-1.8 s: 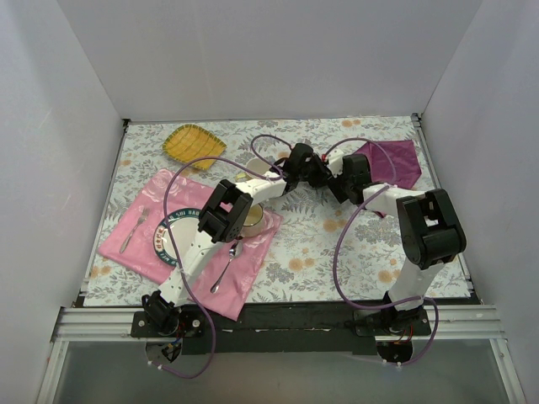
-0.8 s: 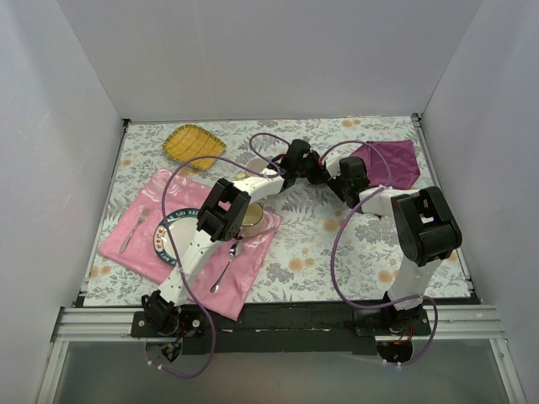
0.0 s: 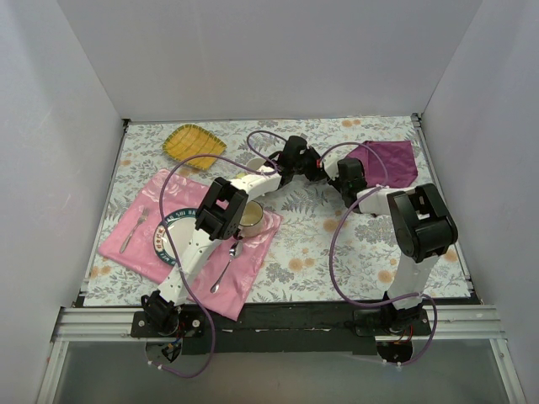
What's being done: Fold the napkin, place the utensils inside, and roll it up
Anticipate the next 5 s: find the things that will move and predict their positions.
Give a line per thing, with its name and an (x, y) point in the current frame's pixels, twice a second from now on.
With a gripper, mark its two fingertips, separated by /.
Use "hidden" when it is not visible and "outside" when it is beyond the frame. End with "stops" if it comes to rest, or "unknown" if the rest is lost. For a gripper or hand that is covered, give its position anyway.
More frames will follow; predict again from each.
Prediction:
purple napkin: (380, 172) (377, 171) (376, 170) (375, 169) (372, 171) (358, 181) (348, 187) stops
robot's left gripper: (335, 172)/(337, 171) (328, 173)/(331, 170) (319, 170)/(329, 160) (330, 162)/(339, 151) (330, 158)/(339, 147) (319, 129)/(329, 121) (296, 153)/(308, 149) (311, 183)/(315, 183) stops
robot's right gripper: (350, 186)/(356, 181) (350, 184)/(350, 184) (345, 183)/(345, 183) (346, 183)/(346, 183) (344, 183)/(344, 183) (335, 189)/(335, 189) (314, 197)/(314, 197) stops

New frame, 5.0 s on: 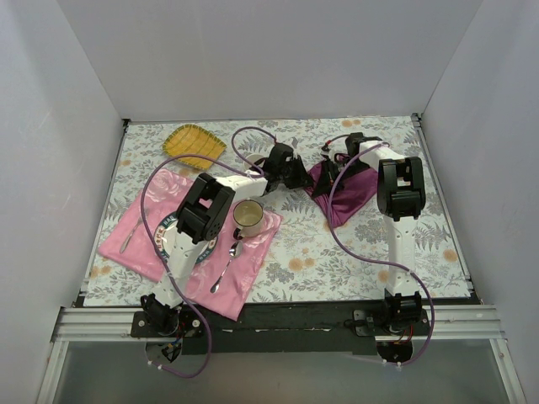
purple napkin: (344, 189) (342, 184) (340, 182) stops
robot's right gripper: (312, 197)/(313, 197) (316, 194)/(324, 194) (328, 199)/(341, 194) (332, 199)/(337, 197) (319, 201)/(339, 193) (329, 203)/(342, 198) (338, 201)/(344, 198) (339, 203)/(340, 202) (338, 203)/(340, 202) (336, 203)/(340, 202) (334, 204)/(347, 200)

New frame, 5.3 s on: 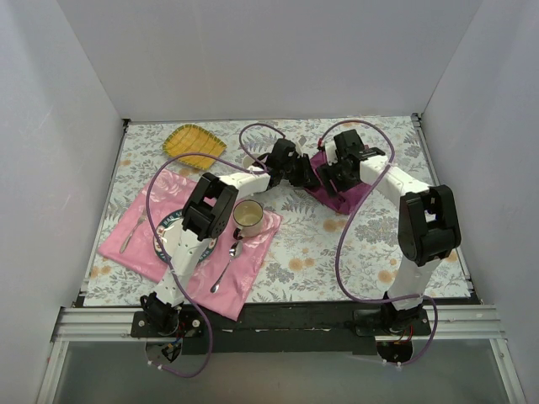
purple napkin: (341, 179) (344, 177) (344, 176) (342, 176) (340, 178) (338, 181) (332, 188) (333, 194) (334, 196) (335, 200) (335, 204)
robot's left gripper: (317, 184)/(319, 183) (317, 184)/(320, 183) (317, 184)/(319, 184) (317, 184)/(319, 184) (317, 184)/(319, 184) (317, 181)/(321, 180) (305, 163)/(320, 158) (311, 200)/(316, 198) (316, 189)/(318, 188) (312, 200)/(314, 199) (312, 200)/(314, 200)
robot's right gripper: (330, 195)/(347, 186) (319, 206)/(330, 193) (319, 200)/(329, 187) (318, 197)/(328, 185) (318, 197)/(326, 189) (320, 193)/(322, 192) (312, 200)/(313, 200) (313, 207)/(313, 207) (313, 209)/(313, 209) (314, 212)/(314, 212) (317, 215)/(326, 215)

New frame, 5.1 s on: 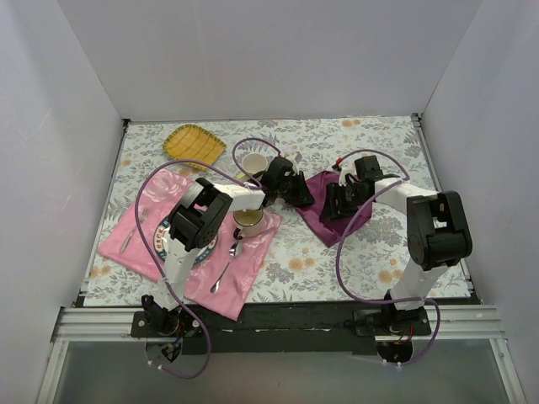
purple napkin: (335, 205) (333, 207) (331, 206) (332, 201) (335, 198) (338, 195) (341, 193) (341, 193) (340, 191) (335, 190) (329, 195)
robot's left gripper: (312, 200)/(314, 200) (314, 201)/(316, 201) (327, 174)/(333, 173) (314, 200)/(317, 200) (308, 198)/(311, 197) (309, 197)/(311, 197) (308, 196)/(311, 196) (310, 194)/(312, 194) (309, 192)/(311, 192) (307, 181)/(311, 181) (295, 165)/(308, 159)
robot's right gripper: (320, 218)/(330, 218) (330, 231)/(332, 231) (331, 231)/(333, 230) (338, 224)/(340, 223) (344, 220)/(352, 217) (334, 213)/(350, 202) (316, 225)/(328, 209) (318, 217)/(327, 204) (319, 211)/(324, 205) (314, 206)/(315, 206) (307, 209)/(307, 208)

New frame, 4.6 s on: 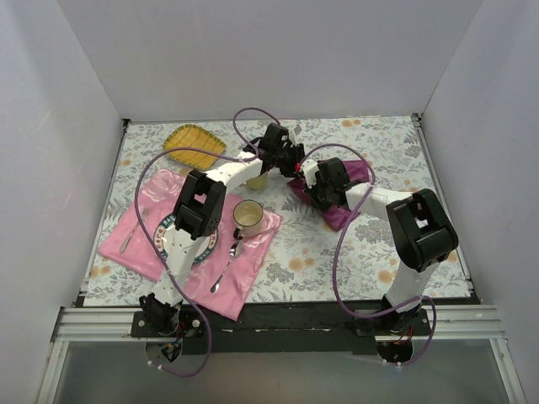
purple napkin: (334, 190) (328, 195) (328, 204) (332, 206) (331, 206) (332, 206) (332, 206) (333, 207) (337, 208) (339, 212) (339, 214)
robot's left gripper: (306, 176)/(312, 175) (294, 168)/(308, 162) (296, 191)/(308, 188) (288, 203)/(308, 194) (284, 204)/(302, 193) (275, 214)/(297, 201) (283, 213)/(302, 200) (290, 205)/(294, 203) (296, 205)/(299, 203) (296, 212)/(299, 211) (295, 213)/(298, 212)
robot's right gripper: (313, 206)/(314, 205) (307, 209)/(307, 208) (308, 217)/(308, 217) (309, 219)/(309, 219) (310, 219)/(310, 219) (310, 219)/(310, 219) (310, 219)/(310, 219) (310, 219)/(310, 219) (310, 217)/(315, 217) (312, 228)/(325, 217) (309, 229)/(320, 216)

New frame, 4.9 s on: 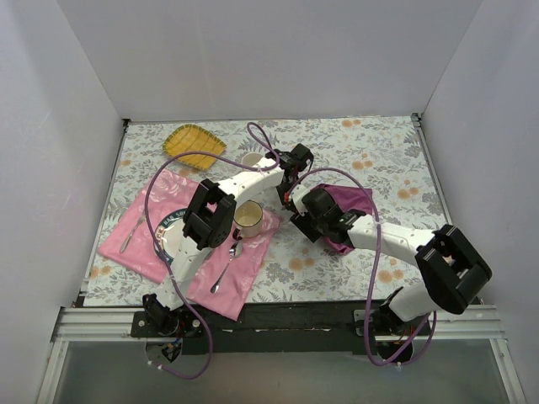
purple napkin: (339, 214) (339, 215) (339, 216) (331, 219) (327, 221) stops
robot's left gripper: (295, 213)/(299, 212) (295, 213)/(298, 212) (293, 211)/(296, 210) (277, 201)/(297, 194) (286, 193)/(306, 186) (296, 207)/(306, 203) (303, 208)/(307, 206) (305, 212)/(308, 211) stops
robot's right gripper: (308, 229)/(321, 216) (310, 231)/(316, 226) (311, 230)/(312, 229) (304, 230)/(305, 229) (302, 229)/(303, 229) (303, 231)/(304, 231) (304, 231)/(305, 231) (307, 230)/(310, 231) (317, 237)/(326, 236) (321, 247)/(331, 245) (323, 249)/(335, 246)

